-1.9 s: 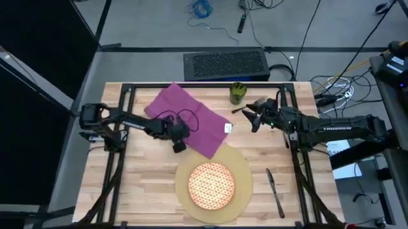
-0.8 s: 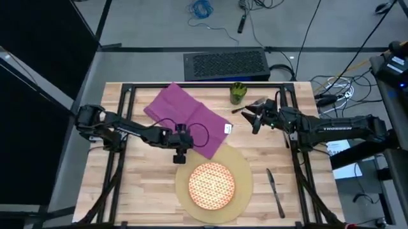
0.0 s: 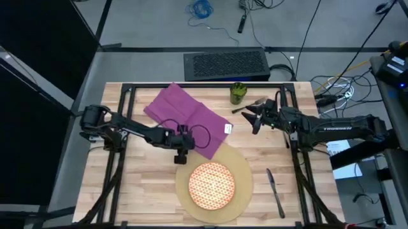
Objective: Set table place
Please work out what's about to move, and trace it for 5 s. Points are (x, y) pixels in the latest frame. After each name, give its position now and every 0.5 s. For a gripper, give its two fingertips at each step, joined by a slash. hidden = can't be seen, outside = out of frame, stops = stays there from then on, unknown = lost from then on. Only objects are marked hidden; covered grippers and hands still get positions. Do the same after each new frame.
purple cloth napkin: (189, 120) (188, 119) (188, 118) (187, 117) (187, 117) (187, 117) (187, 117) (187, 117) (186, 117) (180, 116) (173, 113)
left gripper: (194, 139)/(193, 148) (195, 140)/(194, 144) (194, 135)/(193, 138) (194, 133)/(193, 136) (193, 134)/(193, 137) (193, 134)/(193, 137) (193, 135)/(193, 137) (193, 135)/(193, 137) (191, 134)/(191, 137) (185, 134)/(185, 136) (177, 133)/(176, 135)
right gripper: (241, 113)/(245, 106) (241, 113)/(245, 106) (240, 118)/(244, 112) (235, 125)/(240, 120) (230, 129)/(235, 123) (226, 130)/(231, 123) (225, 129)/(229, 123) (224, 127)/(227, 124) (217, 119)/(219, 117) (203, 110)/(205, 108) (189, 102)/(191, 100)

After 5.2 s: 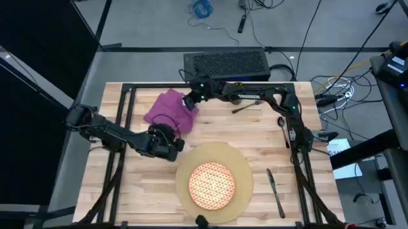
purple cloth napkin: (171, 112) (166, 111) (162, 112) (161, 113) stops
left gripper: (173, 132)/(173, 135) (155, 127)/(154, 129) (147, 123)/(146, 125) (146, 121)/(145, 124) (146, 120)/(145, 123) (147, 120)/(146, 126) (148, 120)/(147, 129) (150, 119)/(148, 129) (153, 117)/(150, 127) (156, 114)/(151, 123) (158, 112)/(151, 117)
right gripper: (184, 99)/(186, 97) (180, 96)/(182, 94) (177, 95)/(179, 93) (173, 96)/(175, 94) (172, 98)/(174, 95) (175, 96)/(178, 93) (177, 95)/(182, 91) (180, 95)/(186, 90) (182, 97)/(187, 92) (183, 98)/(189, 93) (185, 99)/(190, 94)

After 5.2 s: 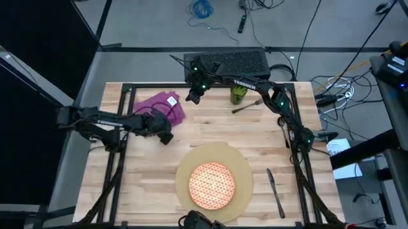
left gripper: (159, 111)/(152, 115) (158, 112)/(151, 115) (157, 112)/(150, 116) (156, 110)/(152, 113) (155, 106)/(153, 107) (155, 99)/(153, 100) (156, 92)/(154, 94) (157, 92)/(154, 95) (158, 95)/(151, 100) (156, 97)/(149, 106) (149, 98)/(144, 107)
right gripper: (186, 100)/(191, 94) (186, 100)/(191, 94) (186, 100)/(191, 94) (186, 100)/(191, 94) (186, 99)/(191, 94) (191, 97)/(195, 91) (195, 94)/(200, 88) (194, 96)/(199, 90) (193, 100)/(197, 93) (190, 103)/(195, 97) (182, 105)/(187, 99)

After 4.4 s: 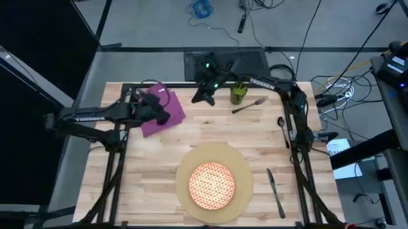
purple cloth napkin: (159, 111) (159, 111) (159, 111) (159, 111) (160, 111) (163, 112) (168, 115) (171, 116) stops
left gripper: (157, 97)/(150, 106) (150, 98)/(145, 107) (150, 100)/(145, 107) (158, 102)/(155, 107) (167, 104)/(165, 107) (168, 103)/(165, 107) (162, 98)/(158, 106) (153, 96)/(148, 106) (146, 96)/(141, 107) stops
right gripper: (191, 102)/(196, 96) (183, 104)/(188, 99) (184, 99)/(189, 94) (197, 82)/(202, 78) (211, 66)/(215, 62) (214, 67)/(218, 63) (210, 81)/(215, 77) (200, 99)/(205, 93) (189, 111)/(194, 105) (191, 113)/(194, 106) (192, 120)/(194, 111)

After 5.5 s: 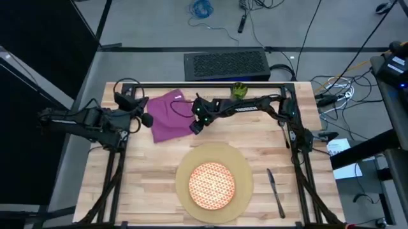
purple cloth napkin: (171, 116) (170, 116) (171, 117) (171, 119) (171, 122) (172, 125) stops
right gripper: (191, 124)/(193, 115) (189, 124)/(191, 118) (190, 124)/(192, 120) (188, 125)/(189, 122) (184, 126)/(185, 123) (186, 128)/(187, 125) (186, 118)/(187, 110) (188, 118)/(190, 110) (191, 118)/(192, 110) stops

